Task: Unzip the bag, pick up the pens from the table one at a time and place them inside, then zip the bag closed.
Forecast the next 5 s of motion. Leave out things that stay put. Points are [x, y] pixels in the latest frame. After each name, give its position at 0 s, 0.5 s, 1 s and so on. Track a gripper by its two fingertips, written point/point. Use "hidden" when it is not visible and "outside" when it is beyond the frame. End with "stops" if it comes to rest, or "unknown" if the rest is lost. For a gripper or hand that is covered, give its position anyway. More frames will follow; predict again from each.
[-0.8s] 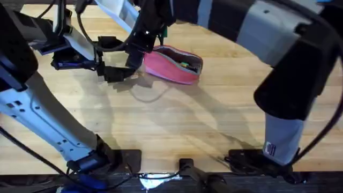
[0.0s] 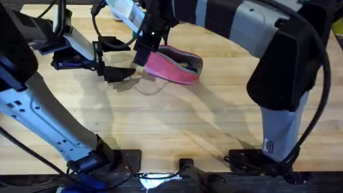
robot's left gripper: [130, 49]/[134, 67] [130, 49]/[134, 67] [130, 49]/[134, 67] [130, 49]/[135, 67] [141, 49]/[144, 67] [146, 49]/[150, 64] [150, 53]/[151, 55] [150, 54]/[150, 54] [153, 53]/[153, 53] stops
robot's right gripper: [139, 58]/[146, 40] [142, 54]/[145, 46] [143, 51]/[144, 50] [143, 49]/[143, 49] [139, 43]/[140, 43] [141, 42]/[141, 42] [142, 44]/[142, 44] [145, 44]/[145, 44] [152, 43]/[152, 43] [156, 43]/[156, 43] [163, 37]/[163, 37]

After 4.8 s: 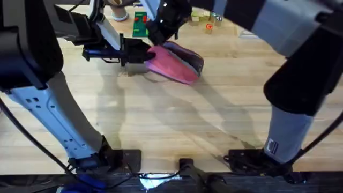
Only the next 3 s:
robot's left gripper: [154, 52]/[154, 52] [154, 51]/[154, 51] [154, 52]/[154, 52] [154, 53]/[154, 53] [154, 53]/[154, 54] [152, 52]/[152, 52] [149, 46]/[152, 62]
robot's right gripper: [161, 39]/[161, 39] [170, 40]/[170, 40] [204, 39]/[204, 39] [208, 53]/[208, 53] [208, 54]/[209, 54] [202, 49]/[228, 44] [201, 49]/[227, 41]

